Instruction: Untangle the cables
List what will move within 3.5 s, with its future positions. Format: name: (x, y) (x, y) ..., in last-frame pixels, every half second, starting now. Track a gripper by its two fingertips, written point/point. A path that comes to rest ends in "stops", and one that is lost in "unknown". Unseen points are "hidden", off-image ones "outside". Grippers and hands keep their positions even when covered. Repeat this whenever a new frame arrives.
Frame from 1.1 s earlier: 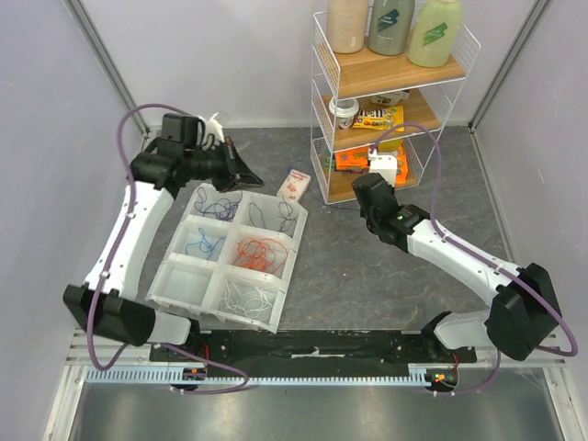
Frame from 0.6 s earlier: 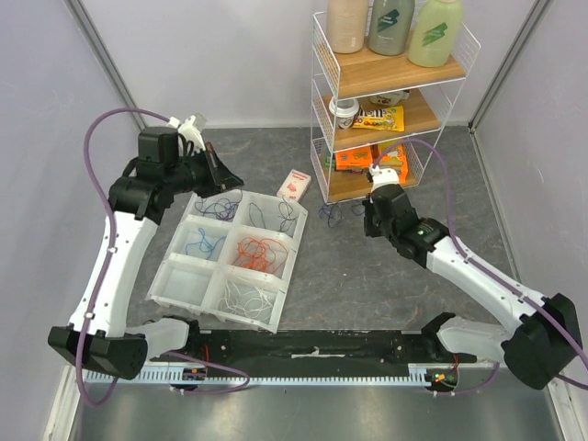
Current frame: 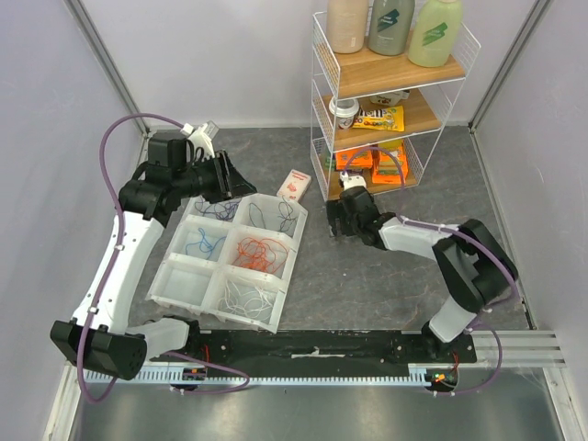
dark blue cable: (335, 214) (335, 216) (301, 228) (260, 242) (198, 264) (183, 261) (193, 289) (193, 289)
robot's left gripper: (247, 192)/(255, 190) (243, 193)/(253, 191) (236, 189)/(247, 187) (204, 180)/(219, 179) (149, 195)/(167, 201) (155, 204)/(179, 215) (157, 202)/(189, 212) (203, 224)/(227, 222)
robot's right gripper: (333, 225)/(359, 220) (341, 214)/(355, 213) (343, 219)/(343, 219) (266, 218)/(266, 218) (197, 236)/(197, 236) (186, 238)/(186, 238) (202, 265)/(216, 253) (315, 239)/(339, 231)

